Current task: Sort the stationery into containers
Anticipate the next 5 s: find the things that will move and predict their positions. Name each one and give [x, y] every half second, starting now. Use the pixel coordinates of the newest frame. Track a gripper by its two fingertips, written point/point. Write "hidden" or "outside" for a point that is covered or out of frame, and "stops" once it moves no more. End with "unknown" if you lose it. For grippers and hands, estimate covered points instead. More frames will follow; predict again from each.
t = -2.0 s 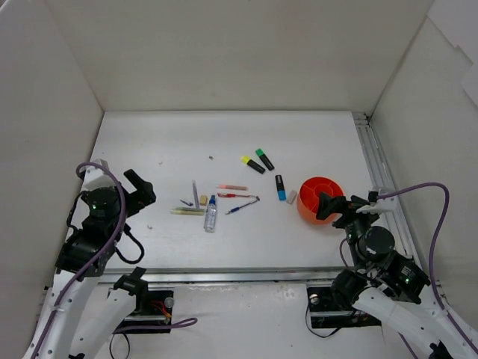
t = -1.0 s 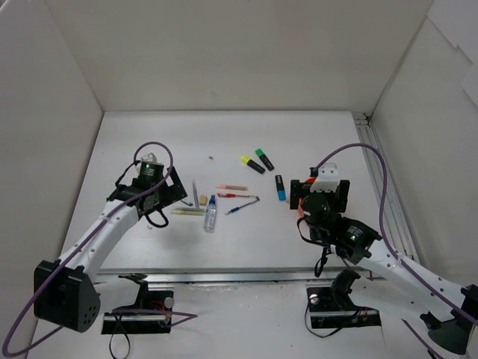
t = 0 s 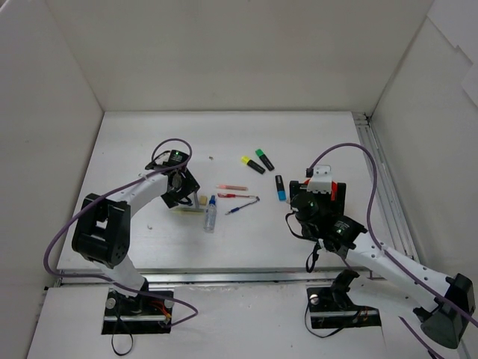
robot's left gripper: [178, 203]/[194, 193] [182, 206]/[193, 199] [189, 203]/[193, 200] [188, 203]/[192, 201] [183, 204]/[185, 204] [183, 196]/[186, 196] [186, 203]/[189, 203] [194, 214]/[197, 214] [197, 222]/[199, 222] [195, 221]/[197, 221] [193, 223]/[195, 223]
robot's right gripper: [303, 192]/[334, 193] [302, 193]/[333, 194] [301, 193]/[332, 194] [302, 193]/[333, 194] [291, 197]/[321, 191] [254, 201]/[267, 175] [248, 187]/[247, 156] [259, 213]/[248, 194] [248, 213]/[239, 195] [247, 214]/[241, 202] [244, 211]/[242, 207]

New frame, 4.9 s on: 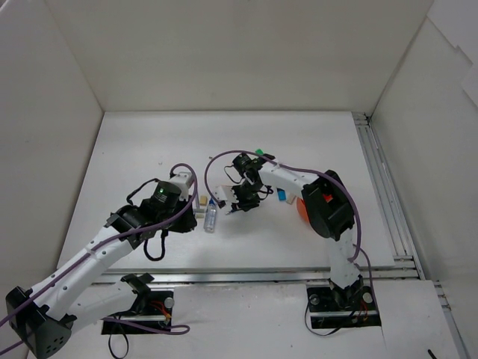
blue ballpoint pen: [243, 207] [243, 211] [244, 202] [245, 197] [250, 205] [248, 212] [247, 214] stops
robot's left gripper: [193, 223]/[195, 223] [199, 226]/[202, 227] [222, 237]/[223, 238] [229, 241]/[230, 243] [228, 242]/[229, 243] [228, 241]/[230, 242] [229, 241]/[230, 242] [230, 239]/[231, 241] [230, 241]/[232, 242] [229, 244]/[230, 245] [228, 244]/[230, 245]
robot's right gripper: [245, 211]/[242, 206] [245, 213]/[244, 211] [250, 196]/[249, 194] [244, 197]/[243, 195] [252, 205]/[251, 203] [249, 211]/[247, 210] [248, 214]/[246, 212] [247, 219]/[245, 217] [248, 218]/[246, 217] [247, 215]/[246, 213] [245, 219]/[244, 217]

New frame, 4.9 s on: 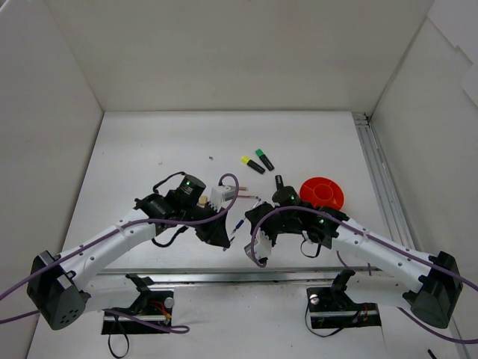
blue ballpoint pen: [246, 217] [245, 220] [244, 222] [244, 221] [245, 219] [243, 224] [242, 226] [241, 227] [240, 228] [243, 224] [245, 222]
robot's right gripper: [246, 217]/[245, 215] [244, 221]/[243, 219] [243, 224]/[241, 223] [244, 218]/[243, 216] [246, 219]/[245, 217] [244, 224]/[243, 222] [243, 225]/[242, 224] [242, 227]/[240, 225] [240, 228]/[239, 226] [242, 224]/[241, 222] [245, 225]/[243, 223]

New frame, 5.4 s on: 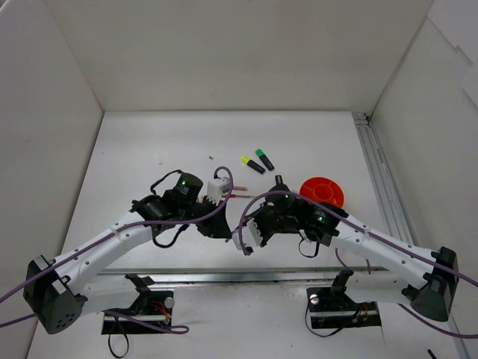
blue ballpoint pen: [246, 221] [271, 234] [303, 251] [317, 253] [317, 253] [317, 253] [317, 253] [313, 255] [305, 260] [282, 231] [278, 178]
blue pen cap: [230, 237] [259, 237] [295, 241] [300, 248] [300, 248] [300, 248] [300, 248] [300, 248] hidden hidden hidden
robot's left gripper: [231, 235]/[232, 236] [241, 214]/[242, 215] [238, 212]/[239, 213] [214, 198]/[237, 206] [185, 204]/[211, 207] [179, 214]/[206, 218] [184, 215]/[210, 220] [185, 215]/[212, 220] [182, 212]/[210, 217] [180, 210]/[208, 215] [178, 209]/[206, 213]
robot's right gripper: [244, 222]/[243, 219] [230, 226]/[229, 224] [228, 220]/[228, 219] [232, 200]/[239, 169] [257, 137]/[288, 130] [275, 240]/[302, 228] [291, 253]/[316, 242] [296, 251]/[311, 246] [297, 248]/[302, 247] [275, 221]/[278, 219] [293, 166]/[297, 165]

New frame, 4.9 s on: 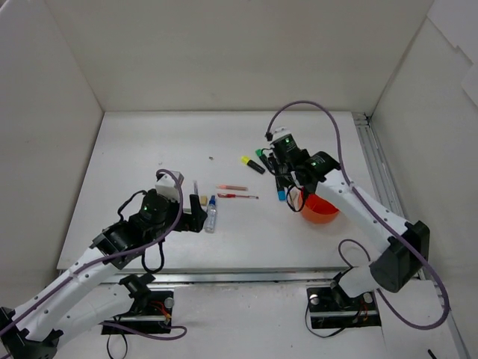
blue ballpoint pen: [278, 178] hidden hidden hidden hidden [326, 185] stops
robot's left gripper: [178, 209]/[206, 213] [179, 208]/[207, 212] [181, 206]/[209, 211] [181, 206]/[209, 211] [173, 208]/[201, 207] [164, 215]/[191, 210] [163, 226]/[190, 220] stops
robot's right gripper: [283, 177]/[286, 176] [328, 160]/[332, 160] [323, 166]/[327, 167] [313, 174]/[337, 178] [266, 180]/[294, 171] [231, 196]/[257, 186] [225, 203]/[248, 190] [230, 208]/[249, 194] [226, 220]/[240, 206] [228, 213]/[231, 210] [231, 212]/[233, 210]

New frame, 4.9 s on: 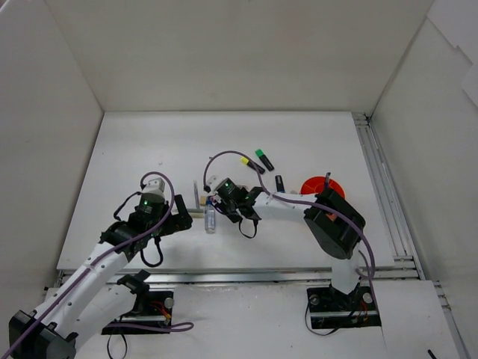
robot's left gripper: [164, 225]/[191, 219] [165, 223]/[192, 217] [168, 218]/[195, 213] [170, 216]/[197, 211] [172, 215]/[198, 210] [172, 215]/[198, 210] [173, 214]/[199, 209] [180, 200]/[207, 199] stops
robot's right gripper: [231, 215]/[232, 213] [251, 189]/[253, 188] [332, 174]/[335, 174] [326, 175]/[328, 176] [326, 178]/[329, 178] [324, 178]/[332, 179] [316, 161]/[345, 169] [340, 150]/[362, 168] [347, 153]/[361, 173] [339, 159]/[351, 176] [343, 167]/[345, 170]

